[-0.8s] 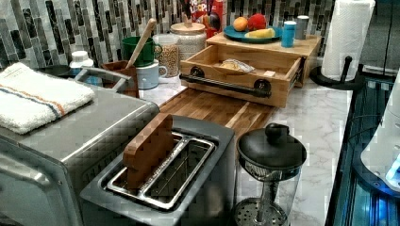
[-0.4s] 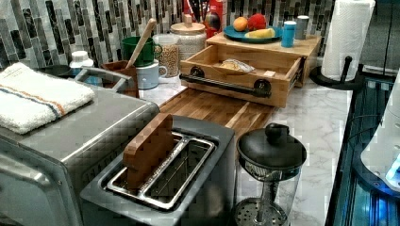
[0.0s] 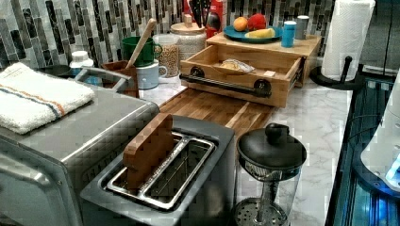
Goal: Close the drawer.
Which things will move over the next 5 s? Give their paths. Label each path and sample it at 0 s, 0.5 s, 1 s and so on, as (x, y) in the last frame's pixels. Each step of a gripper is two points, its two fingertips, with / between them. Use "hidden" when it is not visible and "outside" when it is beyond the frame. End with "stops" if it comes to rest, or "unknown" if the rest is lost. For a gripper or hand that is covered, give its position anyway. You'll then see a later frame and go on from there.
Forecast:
wooden drawer with black handle: (242, 74) (242, 74) (242, 74) (242, 74) (242, 74) (242, 74) (243, 73) (244, 73) (251, 66) (258, 59) (262, 55)
black robot gripper: (199, 27)/(202, 27) (196, 33)/(199, 32) (194, 44)/(197, 43) (195, 67)/(197, 66) (194, 89)/(196, 88) (208, 108)/(210, 106) (214, 106)/(216, 104) (215, 99)/(217, 98) (223, 91)/(225, 90) (233, 83)/(235, 82) (241, 77)/(242, 76)

